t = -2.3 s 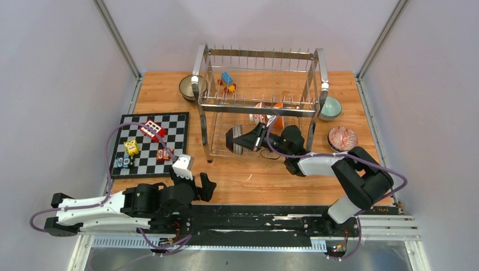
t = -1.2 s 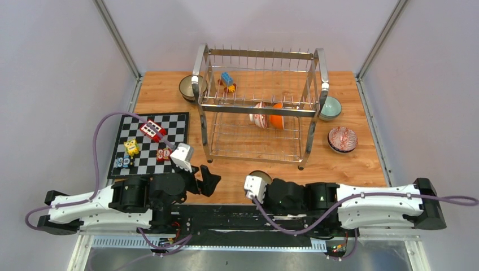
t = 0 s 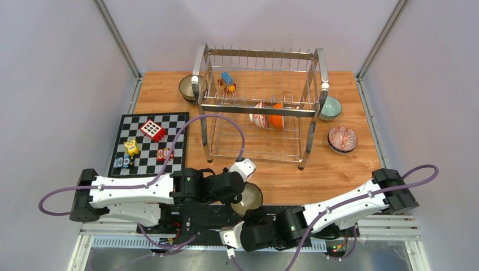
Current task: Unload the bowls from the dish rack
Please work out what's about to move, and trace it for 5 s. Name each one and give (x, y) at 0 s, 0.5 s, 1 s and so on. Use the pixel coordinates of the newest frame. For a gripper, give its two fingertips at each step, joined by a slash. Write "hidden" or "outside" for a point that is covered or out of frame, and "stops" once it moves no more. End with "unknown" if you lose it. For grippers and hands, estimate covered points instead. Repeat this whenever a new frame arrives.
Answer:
dark bowl with beige interior: (247, 198) (238, 204) (220, 193) (210, 184) (208, 182) (205, 180) stops
robot's left gripper: (234, 190)/(237, 193) (230, 193)/(230, 193) (208, 187)/(208, 188) (197, 184)/(197, 184) (195, 184)/(195, 184) (192, 187)/(199, 185) (188, 184)/(205, 180) (182, 170)/(202, 166) (179, 169)/(199, 165) stops
robot's right gripper: (247, 212)/(247, 211) (248, 222)/(245, 202) (246, 211)/(258, 186) (264, 189)/(284, 175) (268, 185)/(289, 173) (269, 184)/(290, 173) (262, 180)/(284, 167) (257, 155)/(277, 149) (251, 138)/(267, 136) (251, 126)/(265, 124) (253, 120)/(264, 119)

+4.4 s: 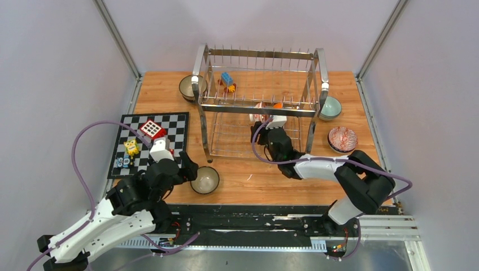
white bowl with red pattern: (259, 115) (259, 115) (259, 115) (257, 116) (255, 117) (254, 122) (252, 130) (254, 145) (258, 157) stops
robot's right gripper: (251, 127)/(265, 125) (253, 120)/(264, 118) (254, 119)/(258, 118) (253, 117)/(254, 117) (250, 116)/(251, 116) (247, 118)/(248, 117) (247, 127)/(248, 127) (251, 140)/(251, 140) (255, 158)/(255, 158) (253, 159)/(253, 159) (254, 155)/(254, 155)

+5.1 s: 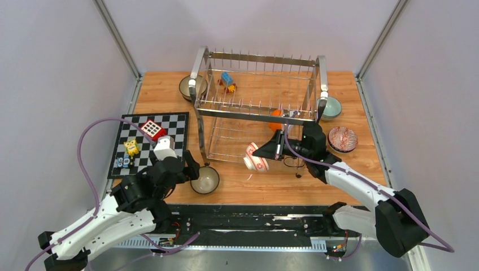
white bowl with red pattern: (256, 158) (256, 165) (264, 184) (267, 200) (262, 191) (246, 201) (243, 201) (243, 200) (243, 200) (239, 194) (234, 188)
robot's left gripper: (177, 168)/(198, 164) (177, 168)/(198, 164) (177, 168)/(198, 164) (184, 169)/(205, 167) (205, 176)/(222, 182) (214, 179)/(231, 191) (222, 185)/(232, 193) (228, 188)/(234, 192) (234, 190)/(234, 190) (222, 189)/(222, 189) (218, 185)/(218, 185)
robot's right gripper: (253, 153)/(253, 153) (253, 158)/(253, 159) (259, 182)/(260, 183) (260, 207)/(260, 207) (258, 209)/(258, 208) (245, 216)/(245, 215) (242, 217)/(242, 216) (242, 217)/(241, 216) (242, 216)/(242, 215) (241, 218)/(247, 190) (267, 189)/(287, 174)

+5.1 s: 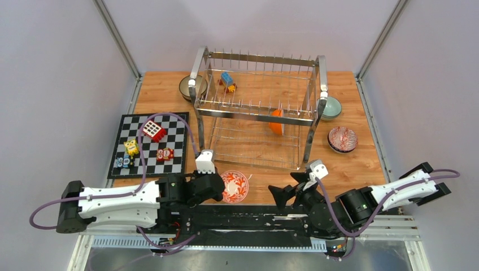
white bowl with red pattern: (233, 186) (242, 186) (247, 186) stops
robot's left gripper: (221, 183)/(221, 183) (230, 183)/(230, 183) (236, 183)/(236, 183) (235, 184)/(242, 184) (224, 183)/(244, 183) (213, 181)/(232, 183) (196, 179)/(214, 179) (191, 179)/(208, 180) (186, 175)/(204, 175) (184, 172)/(202, 172) (189, 172)/(207, 172)
robot's right gripper: (269, 186)/(289, 173) (264, 186)/(287, 174) (264, 186)/(287, 174) (263, 185)/(286, 174) (263, 178)/(287, 164) (264, 166)/(286, 157) (261, 159)/(282, 153) (252, 154)/(271, 147) (269, 163)/(284, 152) (298, 137)/(315, 125) (312, 62)/(339, 61)

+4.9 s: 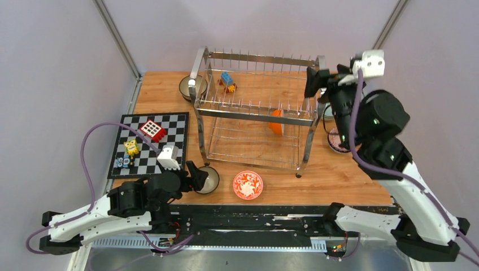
orange bowl with white interior: (277, 122) (277, 122) (277, 122) (277, 122) (277, 122) (277, 122) (277, 122) (276, 120) (278, 118) (289, 121) (302, 125)
robot's right gripper: (309, 67)/(337, 65) (364, 83)/(379, 96) (317, 113)/(324, 122) (300, 109)/(303, 116) (284, 115)/(287, 121) (278, 115)/(280, 120) (278, 116)/(278, 117) (278, 115)/(278, 115) (280, 110)/(280, 110) (294, 113)/(294, 113) (308, 117)/(309, 117)

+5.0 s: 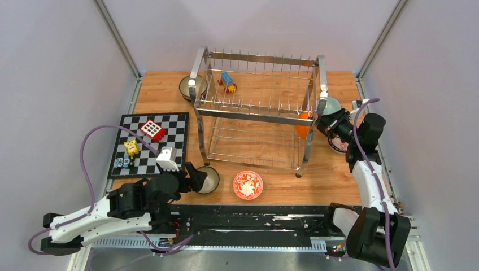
orange bowl with white interior: (303, 125) (324, 131) (359, 90) (318, 75) (274, 60) (202, 120) (222, 169) (243, 188) (240, 203) (234, 210) (234, 210)
robot's left gripper: (187, 172)/(206, 172) (180, 168)/(198, 167) (174, 161)/(193, 160) (168, 152)/(187, 150) (166, 154)/(186, 152) (156, 155)/(175, 153) (166, 156)/(185, 160) (190, 170)/(207, 181) (206, 182)/(221, 196) (216, 191)/(225, 202) (222, 200)/(226, 204)
robot's right gripper: (309, 118)/(309, 119) (324, 121)/(325, 122) (354, 81)/(355, 82) (343, 71)/(343, 71) (298, 66)/(298, 66) (202, 142)/(202, 141) (221, 196)/(221, 195) (248, 207)/(248, 207) (243, 224)/(243, 224) (237, 227)/(237, 226) (237, 227)/(237, 226)

